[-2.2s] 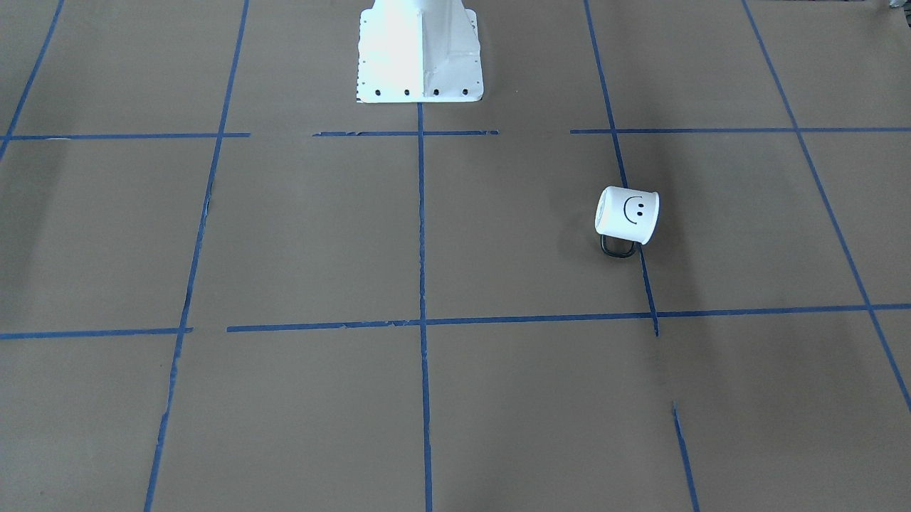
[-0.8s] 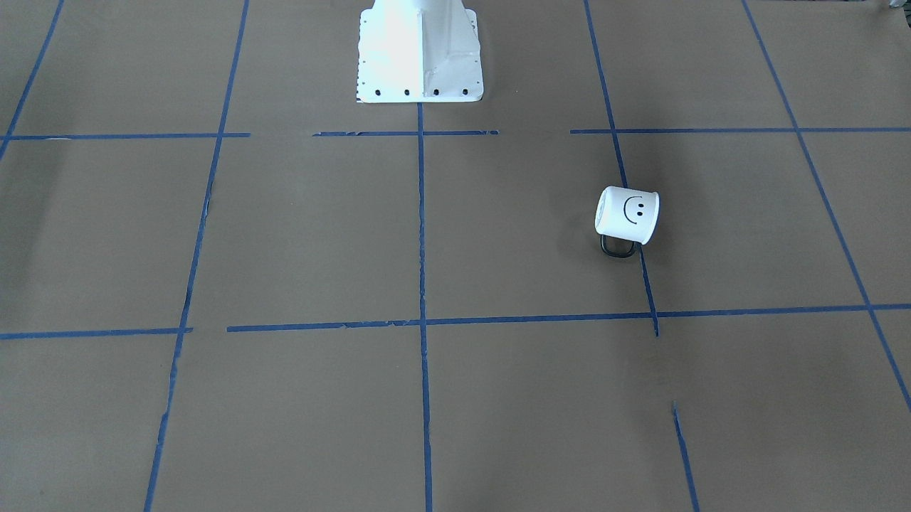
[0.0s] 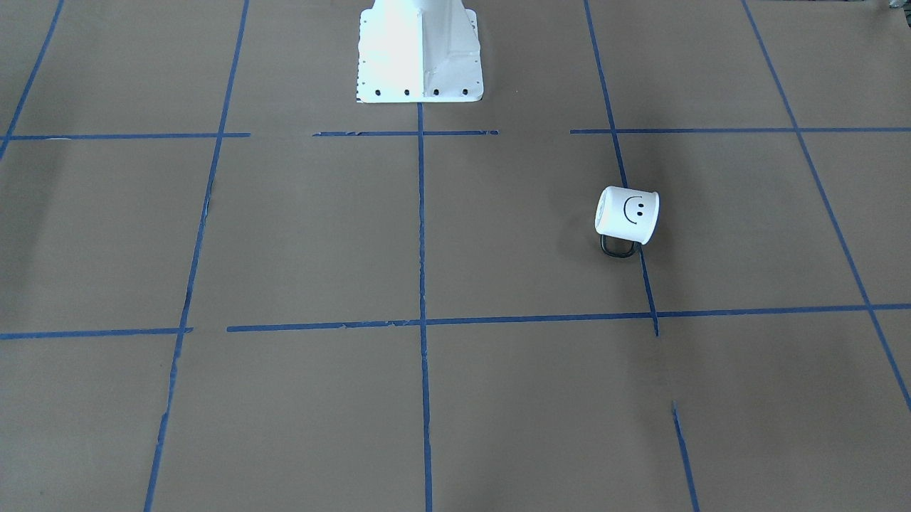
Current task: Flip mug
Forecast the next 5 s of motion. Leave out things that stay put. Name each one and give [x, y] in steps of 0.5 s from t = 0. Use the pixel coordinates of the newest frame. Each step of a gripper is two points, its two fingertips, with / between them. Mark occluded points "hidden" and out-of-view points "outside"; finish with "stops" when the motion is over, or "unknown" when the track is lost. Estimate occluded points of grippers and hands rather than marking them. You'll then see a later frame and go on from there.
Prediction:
robot's left gripper: outside outside outside/[899, 225] [907, 238]/[861, 230] [829, 233]/[794, 224] [779, 228]/[758, 218] [731, 221]/[718, 206] [689, 211]/[682, 198] [659, 215]/[651, 202] [633, 216]/[625, 203] [628, 202]/[625, 196]

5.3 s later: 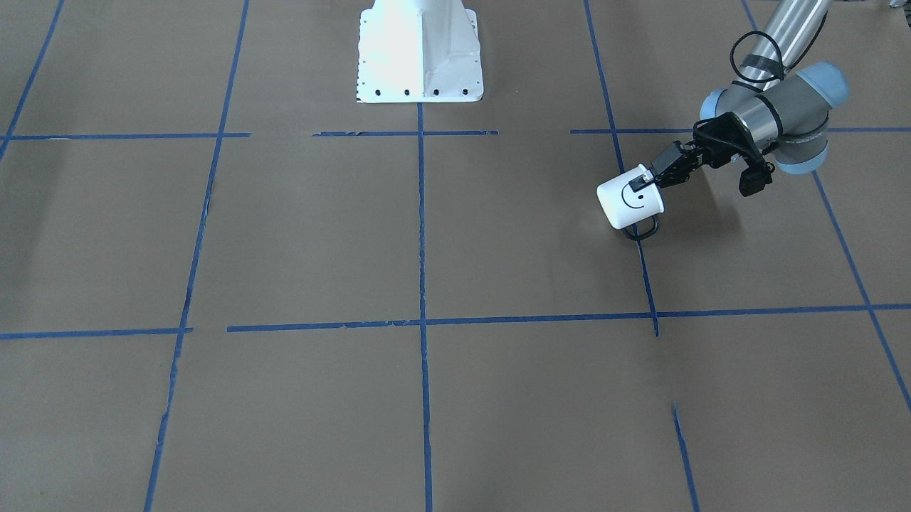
white smiley mug with black handle: [631, 199] [590, 207] [549, 214] [505, 222] [462, 230] [429, 236] stops
robot's left gripper: [630, 192]/[629, 190] [619, 178]/[619, 177] [560, 201]/[558, 200] [470, 232]/[468, 232] [427, 234]/[424, 236] [406, 240]/[402, 241] [403, 240]/[399, 241] [403, 240]/[396, 242] [424, 216]/[384, 228] [539, 206]/[481, 215] [718, 232]/[654, 231]

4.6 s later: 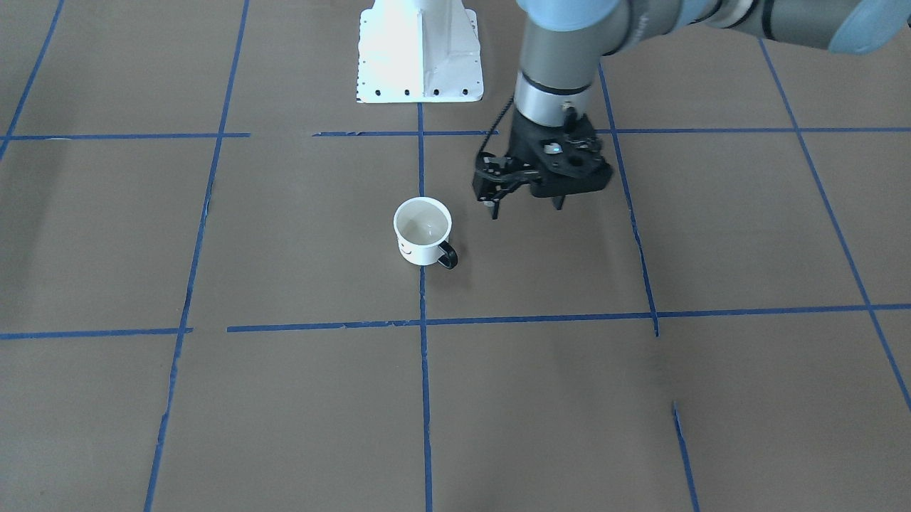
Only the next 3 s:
robot's left gripper: [565, 209]/[506, 216] [755, 233]/[690, 231] outside/[869, 198] outside outside stops

